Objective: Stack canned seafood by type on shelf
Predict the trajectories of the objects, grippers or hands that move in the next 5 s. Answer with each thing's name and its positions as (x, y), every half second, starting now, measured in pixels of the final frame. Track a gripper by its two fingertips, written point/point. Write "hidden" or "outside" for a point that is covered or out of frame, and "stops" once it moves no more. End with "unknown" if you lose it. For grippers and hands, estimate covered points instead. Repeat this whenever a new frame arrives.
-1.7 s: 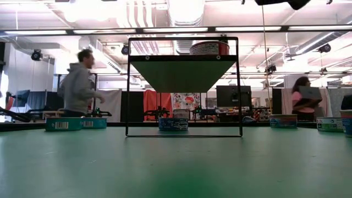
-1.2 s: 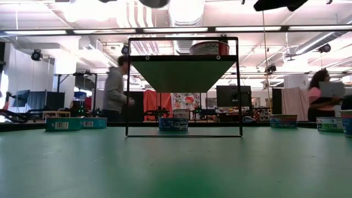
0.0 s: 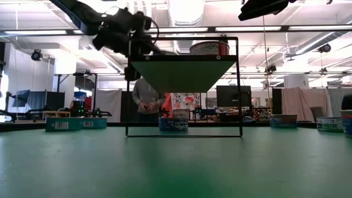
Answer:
robot's left gripper: (161, 63)/(163, 54) (162, 65)/(163, 56) (161, 65)/(163, 57) (160, 68)/(163, 58) (161, 68)/(164, 57) (160, 70)/(164, 55) (158, 66)/(163, 51) (155, 63)/(160, 50) (158, 56)/(159, 52) (158, 46)/(158, 46) (157, 50)/(157, 50)

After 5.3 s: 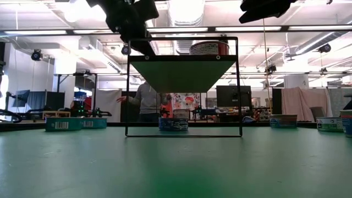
robot's left gripper: (154, 59)/(154, 59) (146, 69)/(146, 69) (151, 67)/(151, 67) (154, 63)/(154, 63) (164, 60)/(164, 60) (168, 64)/(168, 64) (169, 69)/(169, 69) (168, 73)/(168, 73) (167, 74)/(167, 74) (166, 74)/(166, 74) (159, 40)/(159, 40)

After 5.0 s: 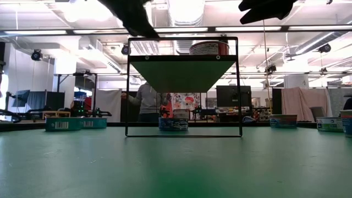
robot's left gripper: (159, 40)/(159, 40) (153, 24)/(153, 24) (147, 9)/(147, 9) (136, 5)/(136, 5) outside outside (137, 0)/(137, 0) (136, 12)/(136, 12) (135, 15)/(135, 15) stops
robot's right gripper: (239, 12)/(241, 23) outside/(238, 10) (248, 9)/(255, 19) (254, 17)/(262, 27) (279, 51)/(289, 53) (299, 75)/(304, 75) (319, 89)/(319, 89) (335, 97)/(335, 97) (337, 100)/(338, 99) (323, 103)/(323, 103) (333, 106)/(333, 106)

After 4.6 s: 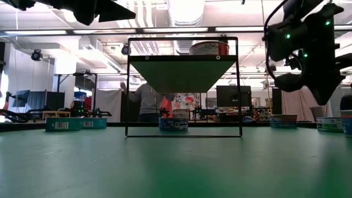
green and white tuna can: (334, 124) (334, 124) (333, 124) (329, 124) (314, 124) (304, 124) (297, 125) (292, 125) stops
robot's left gripper: (135, 15)/(135, 15) (135, 16)/(135, 16) (135, 16)/(135, 16) (135, 16)/(135, 16) (135, 15)/(135, 15) (135, 15)/(135, 15) (135, 15)/(135, 15) (135, 15)/(135, 15) (135, 16)/(135, 16) (131, 36)/(131, 36) (130, 38)/(130, 38)
robot's right gripper: (327, 103)/(327, 103) (334, 108)/(334, 108) (333, 114)/(333, 114) (322, 118)/(322, 118) (303, 117)/(304, 117) (294, 118)/(294, 118) (288, 117)/(289, 117) (280, 116)/(281, 116) (279, 112)/(280, 112) (268, 92)/(269, 92) (295, 106)/(296, 106)

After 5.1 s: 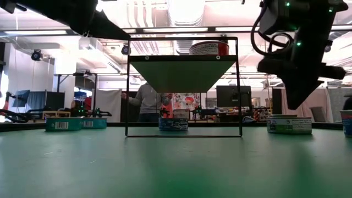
green and white tuna can: (289, 125) (287, 126) (290, 126) (296, 128) (302, 129) (306, 129) (305, 129) (309, 131) (316, 133) stops
robot's left gripper: (130, 38)/(130, 38) (130, 38)/(130, 38) (130, 37)/(130, 37) (130, 37)/(130, 37) (131, 34)/(131, 34) (132, 32)/(132, 32) (132, 31)/(132, 31) (132, 30)/(132, 30) (131, 16)/(131, 16) (158, 2)/(158, 2) (186, 1)/(186, 1)
robot's right gripper: (293, 109)/(293, 109) (295, 119)/(295, 119) (296, 119)/(296, 119) (310, 119)/(310, 120) (319, 110)/(320, 111) (301, 106)/(301, 106) (302, 111)/(302, 111) (301, 120)/(300, 120) (300, 90)/(300, 90) (321, 72)/(320, 72) (326, 70)/(326, 70)

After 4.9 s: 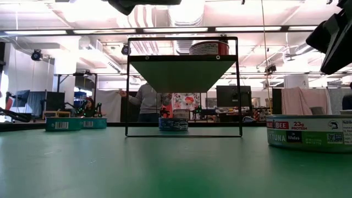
green and white tuna can: (316, 133) (316, 133) (316, 133) (316, 133) (316, 133) (316, 133) (316, 133) (315, 130) (315, 127) (315, 124) (316, 114)
robot's left gripper: outside (219, 36)/(219, 36) (258, 72)/(258, 72) (265, 93)/(265, 93) (276, 85)/(276, 85) (283, 86)/(283, 86) (318, 112)/(318, 112) (308, 130)/(308, 130) (299, 152)/(299, 152) (299, 155)/(299, 155) (294, 153)/(294, 153)
robot's right gripper: (326, 70)/(326, 70) (308, 89)/(308, 89) (311, 98)/(310, 98) (313, 109)/(313, 109) (322, 98)/(322, 99) (322, 89)/(315, 99) (321, 93)/(312, 108) (315, 116)/(307, 127) (306, 100)/(296, 119) (308, 79)/(298, 103) (322, 71)/(305, 96)

